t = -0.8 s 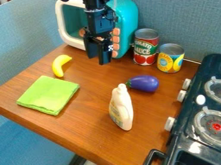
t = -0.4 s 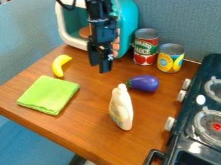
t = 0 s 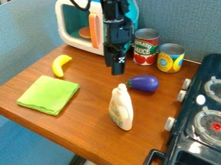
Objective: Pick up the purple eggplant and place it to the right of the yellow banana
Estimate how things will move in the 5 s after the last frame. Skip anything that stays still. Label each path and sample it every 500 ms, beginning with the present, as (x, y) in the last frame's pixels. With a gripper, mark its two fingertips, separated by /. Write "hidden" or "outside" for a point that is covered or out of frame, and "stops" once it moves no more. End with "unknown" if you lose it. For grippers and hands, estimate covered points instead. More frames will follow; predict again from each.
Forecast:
purple eggplant: (143, 84) (143, 84) (143, 84) (143, 84) (138, 78) (130, 71) (121, 67) (107, 68) (94, 69) (83, 69) (84, 69)
black robot gripper: (110, 66)/(118, 74) (127, 65)/(132, 75) (134, 71)/(138, 82) (137, 80)/(140, 91) (130, 78)/(135, 88) (121, 73)/(130, 82) (111, 70)/(121, 79) (98, 72)/(109, 79) (86, 74)/(97, 79) (76, 75)/(88, 78) (73, 75)/(87, 78)

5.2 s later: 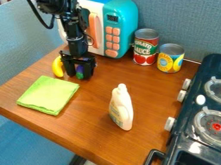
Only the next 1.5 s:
black robot gripper: (71, 75)/(87, 79) (71, 70)/(89, 74) (78, 56)/(96, 62) (87, 60)/(104, 68)

